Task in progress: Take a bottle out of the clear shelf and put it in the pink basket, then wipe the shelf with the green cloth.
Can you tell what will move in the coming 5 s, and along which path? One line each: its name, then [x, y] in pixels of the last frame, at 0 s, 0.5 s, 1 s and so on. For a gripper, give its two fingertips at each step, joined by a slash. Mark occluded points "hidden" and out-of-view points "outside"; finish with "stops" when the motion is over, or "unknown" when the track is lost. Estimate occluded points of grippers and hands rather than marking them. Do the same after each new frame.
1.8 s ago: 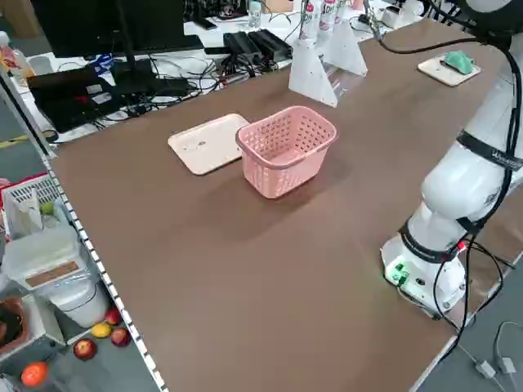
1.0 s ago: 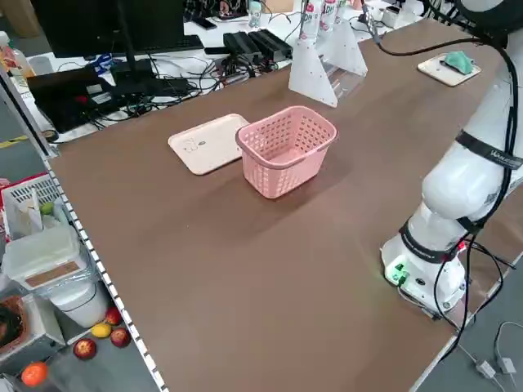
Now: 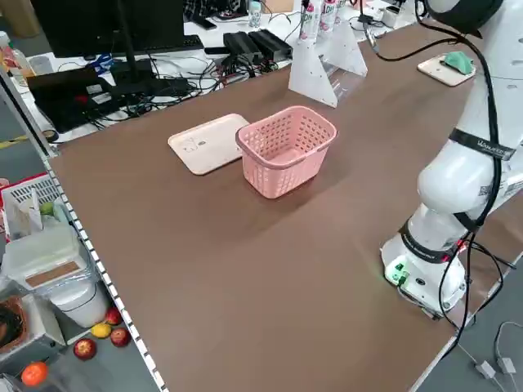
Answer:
robot's left gripper: outside/[305, 5] [323, 14]/[303, 22] outside/[300, 7] outside outside outside outside outside outside stops
robot's right gripper: outside outside outside outside [463, 31]/[473, 32] [460, 32]/[468, 32] [457, 40]/[465, 40] [454, 43]/[461, 43] [453, 48]/[462, 48] [452, 49]/[461, 49] [451, 51]/[458, 51]

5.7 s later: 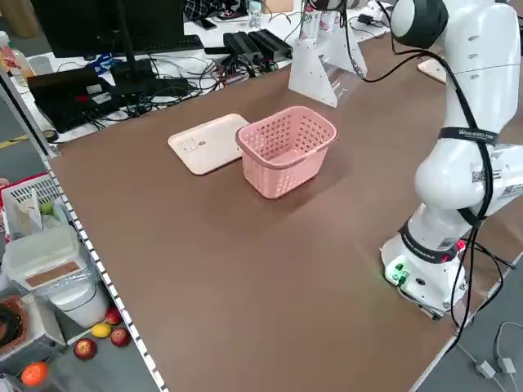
white drink bottle with pink cap: [310, 17] [310, 17] [310, 16] [311, 11] [310, 12] [303, 40] [296, 69] [293, 93] [292, 107] [285, 116] [282, 127]
green cloth: hidden hidden hidden hidden [459, 62] [459, 59] [460, 56] [459, 50] [452, 38] [436, 26] [413, 22]
robot's left gripper: outside outside outside outside outside outside [279, 38]/[268, 40] [292, 66]/[281, 69] [281, 79]/[275, 86] [263, 95]/[262, 101] [272, 96]/[274, 102]
robot's right gripper: [453, 52]/[455, 53] [451, 53]/[458, 53] [451, 53]/[457, 53] [451, 54]/[455, 55] [455, 57]/[455, 57] [459, 56]/[459, 56] [464, 49]/[464, 49] [467, 37]/[467, 37] [463, 22]/[463, 22] [447, 9]/[447, 9] [423, 2]/[423, 2]

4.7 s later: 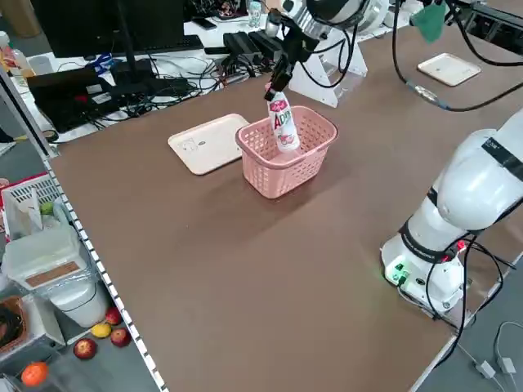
white drink bottle with pink cap: [282, 120] [282, 131] [279, 139] [276, 145] [273, 148] [270, 150] stops
green cloth: [429, 21] [403, 22] [387, 24] [372, 27] [365, 29] [357, 32] hidden hidden hidden hidden [339, 41]
robot's left gripper: [267, 93]/[267, 100] [269, 105]/[272, 111] [264, 121]/[270, 127] [264, 125]/[271, 131] [261, 127]/[268, 133] [261, 131]/[269, 137] [260, 129]/[270, 136] [262, 124]/[278, 134] [259, 107]/[279, 119] [255, 71]/[272, 78] [254, 47]/[263, 50]
robot's right gripper: [438, 4]/[438, 4] [413, 4]/[413, 4] [394, 12]/[395, 12] [382, 10]/[383, 10] [370, 19]/[371, 19] [362, 22]/[362, 23] [357, 21]/[357, 21] [352, 20]/[352, 20] [347, 21]/[347, 22] stops

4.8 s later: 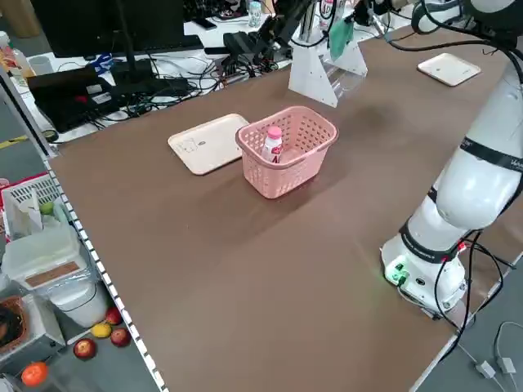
green cloth: [340, 38] [337, 46] [338, 49] [338, 49] [337, 48] [335, 50] [334, 51] stops
robot's left gripper: [254, 54]/[267, 58] [257, 42]/[261, 42] [270, 28]/[264, 32] [284, 14]/[265, 16] outside outside outside outside outside outside outside
robot's right gripper: [346, 19]/[346, 20] [346, 31]/[346, 31] [345, 33]/[345, 34] [345, 28]/[345, 29] [344, 33]/[344, 33] [341, 37]/[341, 38] [339, 40]/[339, 40] [339, 38]/[339, 38] [341, 33]/[341, 33] [339, 40]/[339, 40] [337, 44]/[337, 44]

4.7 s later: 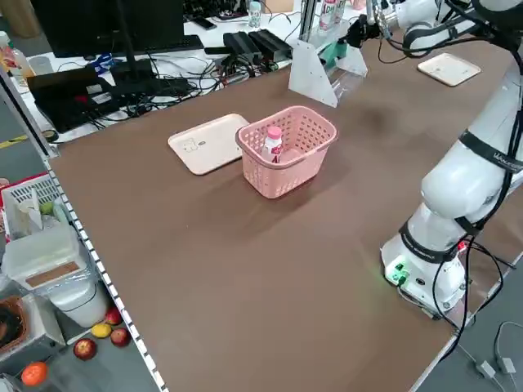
green cloth: [333, 54] [333, 53] [333, 52] [335, 52] [338, 51] [353, 52] [359, 58] [357, 65] [353, 66] [350, 67] [346, 69]
robot's right gripper: [339, 42]/[339, 42] [336, 44]/[336, 45] [338, 40]/[338, 40] [340, 38]/[340, 39] [343, 38]/[343, 38] [358, 43]/[358, 43] [369, 38]/[370, 38] [361, 53]/[361, 53] [356, 60]/[356, 60] [353, 50]/[353, 50] [351, 55]/[351, 55]

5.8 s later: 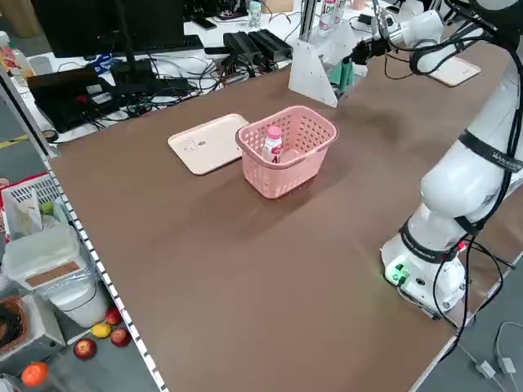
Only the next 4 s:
green cloth: [341, 75] [342, 73] [344, 70] [344, 69] [342, 73] [340, 76] [343, 72] [350, 64] [359, 56]
robot's right gripper: [344, 61]/[344, 61] [343, 58]/[343, 59] [346, 54]/[346, 54] [348, 52]/[348, 52] [346, 63]/[346, 63] [343, 62]/[343, 63] [345, 57]/[345, 57] [350, 43]/[350, 43] [359, 31]/[359, 31]

